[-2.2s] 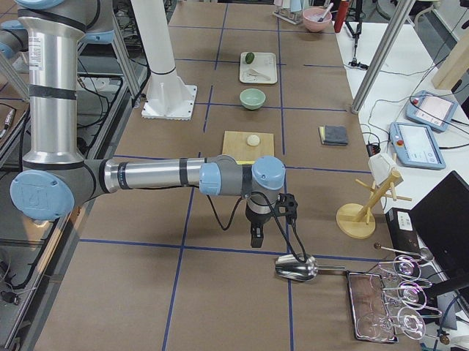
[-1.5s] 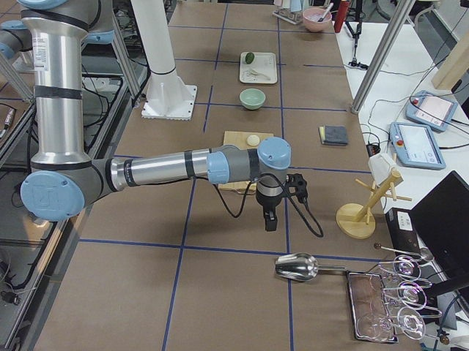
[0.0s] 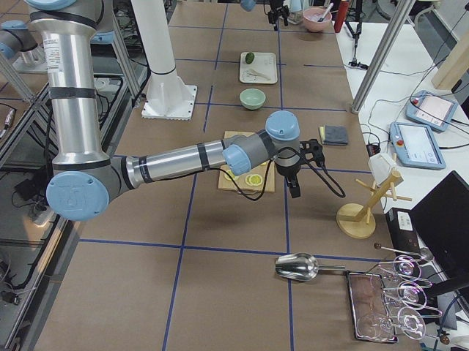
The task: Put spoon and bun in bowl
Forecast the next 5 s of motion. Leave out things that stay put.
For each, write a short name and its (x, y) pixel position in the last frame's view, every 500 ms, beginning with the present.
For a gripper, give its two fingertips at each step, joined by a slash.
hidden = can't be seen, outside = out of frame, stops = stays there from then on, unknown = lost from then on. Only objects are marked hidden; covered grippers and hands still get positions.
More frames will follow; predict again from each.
white spoon: (258, 74) (258, 74) (258, 74) (258, 74) (258, 74) (258, 74) (258, 78) (258, 84) (259, 89) (259, 93) (259, 96)
robot's left gripper: (287, 27)/(277, 31) (277, 51)/(269, 58) (264, 67)/(258, 74) (263, 72)/(258, 78) (262, 75)/(259, 79) (262, 76)/(262, 77) (269, 75)/(269, 75) (267, 87)/(267, 88) (262, 90)/(263, 91) (269, 67)/(266, 75) (289, 30)/(281, 39)
robot's right gripper: (288, 173)/(295, 195) (284, 173)/(291, 194) (283, 174)/(290, 195) (283, 174)/(289, 196) (283, 175)/(289, 196) (283, 175)/(289, 196) (283, 175)/(289, 196) (283, 175)/(289, 196) (282, 174)/(289, 196) (281, 166)/(290, 186) (279, 129)/(284, 147)

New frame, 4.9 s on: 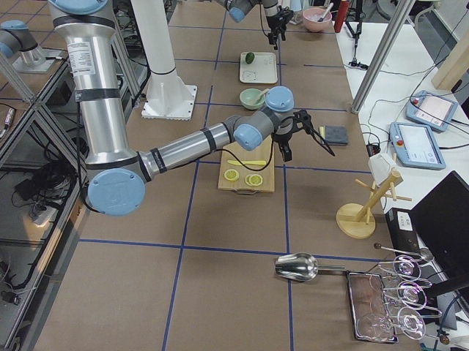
round white bun: hidden hidden (253, 140) (253, 140) (253, 140) (253, 137) (253, 124) (254, 112) (254, 103) (252, 100) (250, 100)
robot's left gripper: (285, 41)/(277, 49) (291, 5)/(285, 13) outside outside stops
robot's right gripper: (279, 141)/(286, 159) (273, 113)/(277, 130) (264, 107)/(268, 121) (257, 114)/(260, 128) (253, 121)/(257, 134) (254, 130)/(257, 141) (256, 136)/(257, 140) (257, 122)/(258, 123) (258, 96)/(258, 96) (258, 89)/(258, 90) (257, 89)/(256, 96)

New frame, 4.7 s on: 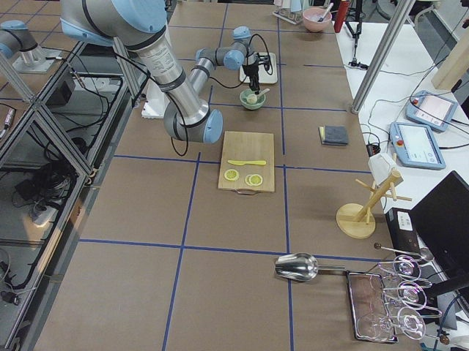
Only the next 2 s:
robot's right gripper: (258, 92)/(258, 93) (259, 87)/(258, 97) (279, 104)/(282, 117) (293, 146)/(303, 162) (278, 194)/(289, 216)

